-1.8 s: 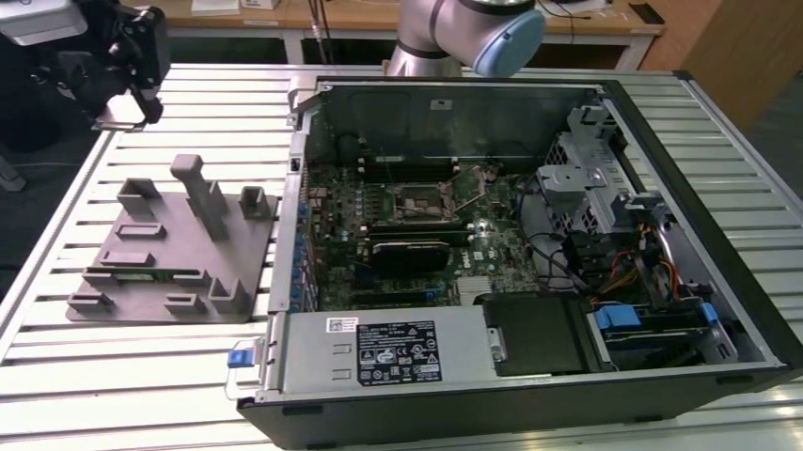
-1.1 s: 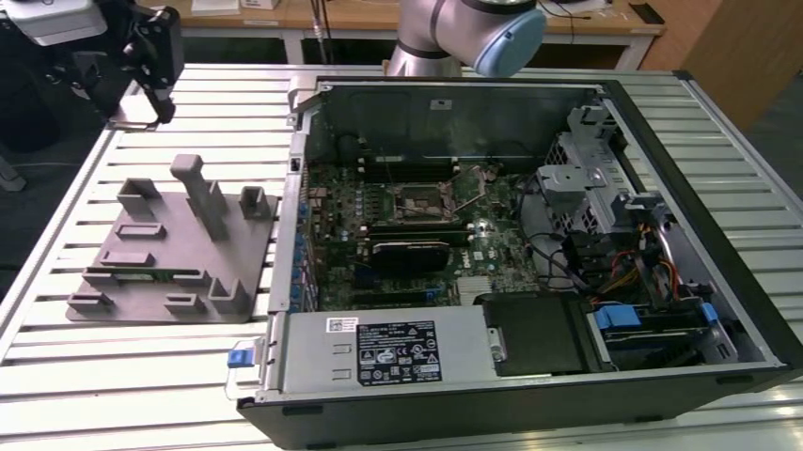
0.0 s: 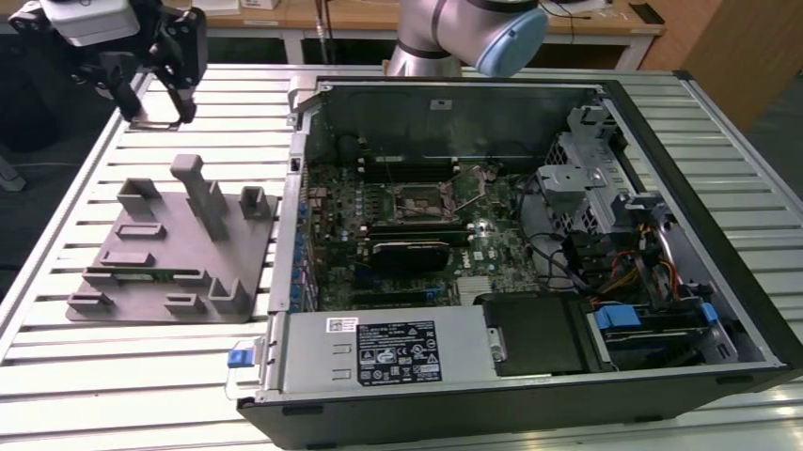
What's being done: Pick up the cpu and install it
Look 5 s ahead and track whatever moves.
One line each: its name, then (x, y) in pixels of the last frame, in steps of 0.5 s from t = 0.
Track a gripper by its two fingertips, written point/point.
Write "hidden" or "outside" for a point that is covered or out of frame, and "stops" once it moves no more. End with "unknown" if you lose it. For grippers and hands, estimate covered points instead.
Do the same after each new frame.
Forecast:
silver square CPU: (157, 110) (167, 110) (176, 110) (184, 110) (194, 109) (205, 109) (213, 109) (223, 109) (232, 109) (244, 109) (256, 109)
gripper: (192, 125)/(146, 124) (202, 125)/(156, 124) (211, 125)/(165, 124) (219, 125)/(173, 124) (227, 125)/(182, 124) (237, 125)/(191, 124) (246, 125)/(200, 124) (254, 125)/(209, 124) (263, 125)/(218, 124) (274, 125)/(229, 124) (286, 125)/(241, 124)

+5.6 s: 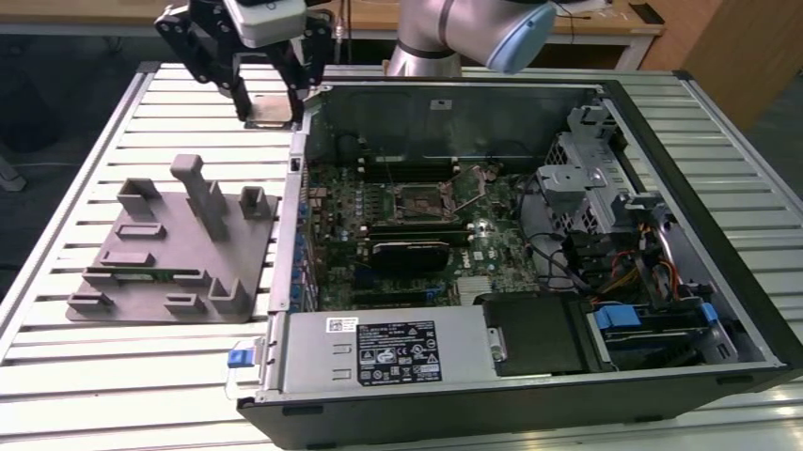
silver square CPU: (270, 109) (281, 109) (292, 109) (303, 109) (315, 109) (325, 109) (336, 109) (348, 109) (361, 109) (376, 109) (390, 109)
gripper: (299, 125)/(255, 124) (310, 125)/(266, 124) (321, 125)/(276, 124) (332, 125)/(288, 124) (342, 125)/(298, 124) (352, 125)/(308, 124) (362, 125)/(318, 124) (372, 125)/(329, 124) (385, 125)/(342, 124) (400, 125)/(357, 124) (415, 125)/(372, 124)

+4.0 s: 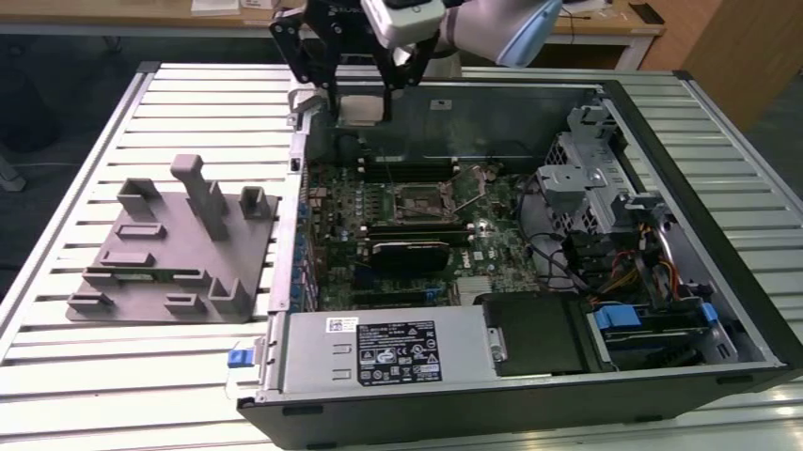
silver square CPU: (361, 109) (376, 109) (390, 109) (402, 109) (403, 110) (405, 111) (408, 116) (410, 120) (411, 123) stops
gripper: (385, 125)/(342, 124) (400, 125)/(357, 124) (415, 125)/(372, 124) (425, 125)/(382, 124) (425, 125)/(383, 124) (427, 127)/(384, 126) (429, 132)/(387, 131) (431, 136)/(389, 135) (432, 138)/(391, 137) stops

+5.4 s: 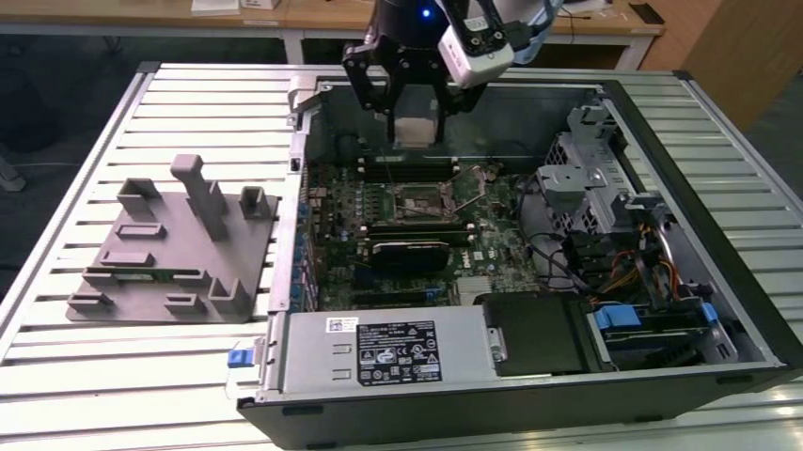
silver square CPU: (414, 130) (414, 134) (415, 137) (415, 140) (415, 143) (415, 147) (416, 151) (419, 156) (421, 159) (423, 162) (425, 164)
gripper: (434, 145)/(394, 144) (435, 148)/(395, 147) (434, 151)/(395, 150) (433, 154)/(395, 152) (433, 156)/(395, 156) (433, 159)/(396, 158) (434, 164)/(398, 163) (436, 168)/(400, 167) (438, 170)/(403, 169) stops

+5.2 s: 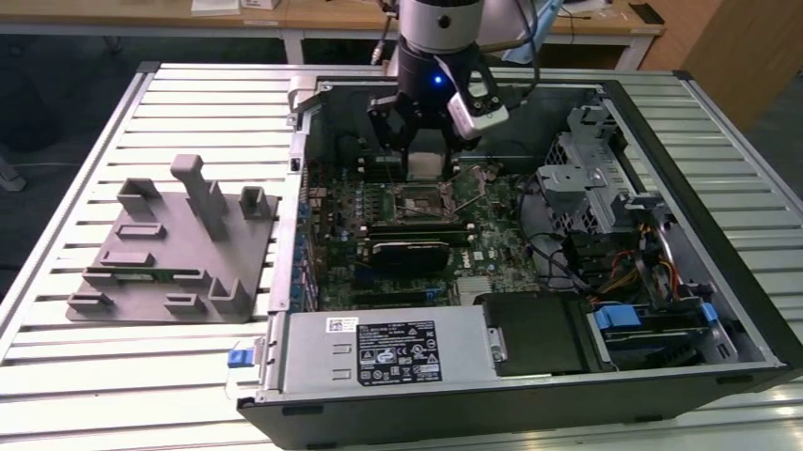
silver square CPU: (425, 165) (426, 169) (427, 172) (428, 176) stops
gripper: (441, 176)/(407, 175) (441, 179)/(408, 178) (442, 183)/(409, 182) (442, 187)/(410, 186) stops

